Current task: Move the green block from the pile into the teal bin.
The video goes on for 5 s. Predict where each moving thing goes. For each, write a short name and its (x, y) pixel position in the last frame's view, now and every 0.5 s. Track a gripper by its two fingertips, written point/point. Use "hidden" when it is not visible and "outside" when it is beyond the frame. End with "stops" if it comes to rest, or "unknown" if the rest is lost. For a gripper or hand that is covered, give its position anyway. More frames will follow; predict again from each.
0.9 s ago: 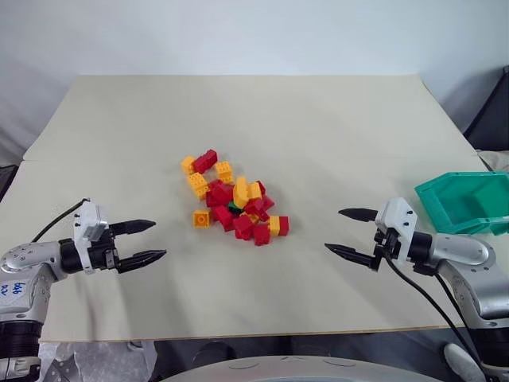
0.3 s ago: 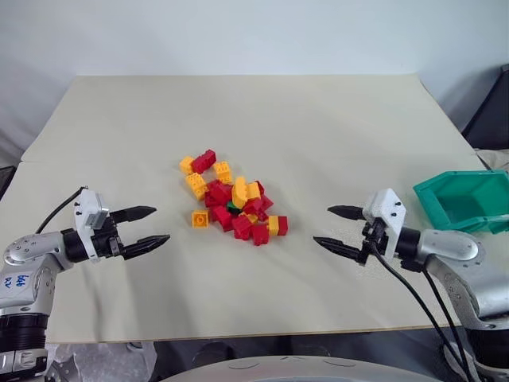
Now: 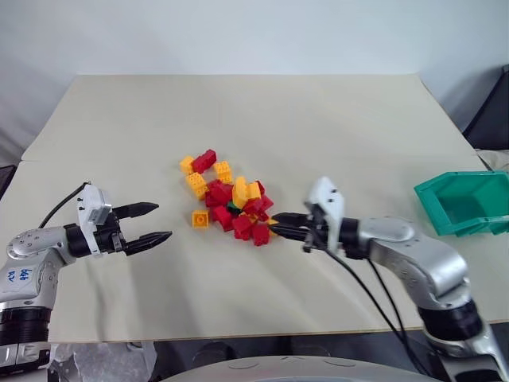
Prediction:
green block: (234, 206) (229, 205) (245, 173) (248, 173) (244, 173) (247, 172) (241, 171) (237, 172) (237, 172) (231, 173) (247, 168)
long yellow block: (240, 192) (235, 190) (261, 158) (266, 153) (263, 152) (266, 150) hidden (255, 150) (255, 150) hidden (259, 150)
square yellow block: (253, 191) hidden hidden (309, 159) (305, 159) hidden (300, 154) hidden (297, 154) (296, 154) (303, 156)
small red block: (258, 189) (254, 188) hidden (293, 195) (291, 194) (293, 194) (287, 193) stops
square red block: (222, 193) (218, 193) (227, 171) (236, 164) (234, 164) (236, 162) (230, 162) stops
left gripper: (159, 205)/(173, 232) (164, 205)/(173, 236) (167, 204)/(177, 236) (171, 204)/(181, 236) (172, 204)/(181, 235) (172, 203)/(183, 234) (171, 208)/(183, 238) (177, 204)/(189, 235) (178, 203)/(190, 234) (177, 205)/(190, 236) (181, 205)/(193, 237)
right gripper: (271, 216)/(267, 226) (208, 220)/(207, 224) (250, 180)/(247, 184) (293, 177)/(284, 192) (340, 177)/(324, 203) (287, 161)/(271, 186) (246, 158)/(233, 178) (250, 154)/(247, 160) (254, 156)/(237, 172) (237, 162)/(223, 174) (247, 158)/(236, 169)

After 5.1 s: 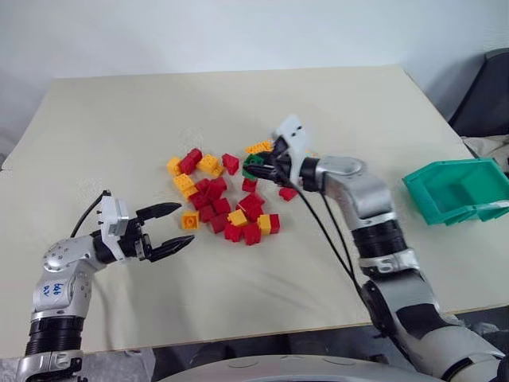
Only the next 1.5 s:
green block: (253, 166) (442, 166) hidden hidden
long yellow block: (259, 150) (278, 150) (275, 150) (273, 150)
square yellow block: (305, 157) (320, 158) (316, 157) (314, 156)
small red block: (288, 192) (305, 194) (301, 192) (299, 191)
square red block: (230, 164) (248, 162) (245, 161) (244, 161)
left gripper: (182, 205)/(195, 236) (267, 182)/(275, 219) (309, 177)/(316, 215) (276, 174)/(285, 208)
right gripper: (254, 155)/(243, 167) (445, 157)/(429, 169) outside (452, 165)/(424, 183)

